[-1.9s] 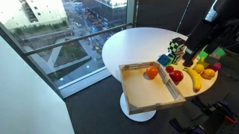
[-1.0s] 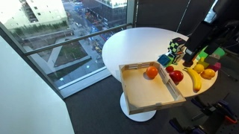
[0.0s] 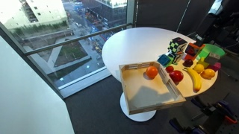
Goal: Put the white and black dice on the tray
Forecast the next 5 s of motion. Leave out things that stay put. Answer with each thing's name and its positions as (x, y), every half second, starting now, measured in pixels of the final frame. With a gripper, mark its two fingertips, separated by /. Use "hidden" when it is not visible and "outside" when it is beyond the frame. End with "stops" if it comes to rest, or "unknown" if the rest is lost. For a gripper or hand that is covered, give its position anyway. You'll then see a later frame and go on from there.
gripper: (220, 41)/(199, 46) (219, 34)/(200, 37) (219, 27)/(200, 30) (218, 30)/(199, 32) (217, 30)/(199, 32) (216, 29)/(198, 31) (211, 26)/(193, 26) (200, 27)/(185, 27) (193, 31)/(179, 31) (189, 36)/(176, 37) (187, 38)/(174, 39)

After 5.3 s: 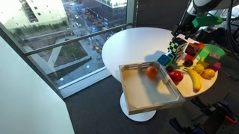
white and black patterned dice: (177, 46) (178, 46) (179, 47) (178, 41) (176, 36) (172, 33) (164, 39) (158, 46) (155, 54) (153, 61) (149, 81)
gripper: (186, 39)/(174, 40) (186, 41)/(174, 43) (188, 43)/(178, 44) (188, 40)/(183, 41) (185, 32)/(183, 32) (177, 30)/(176, 30) (168, 35)/(167, 35) (162, 43)/(161, 43) (159, 50)/(158, 51) (162, 52)/(156, 55) (167, 48)/(155, 54)

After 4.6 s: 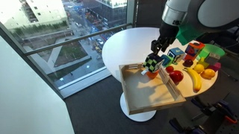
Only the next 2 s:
white and black patterned dice: (153, 63) (147, 85) stops
orange fruit: (152, 72) (156, 71) (156, 70) (156, 69) (153, 67)
gripper: (163, 51)/(155, 55) (168, 48)/(155, 54) (178, 47)/(164, 51) (191, 43)/(177, 49) (214, 38)/(200, 44)

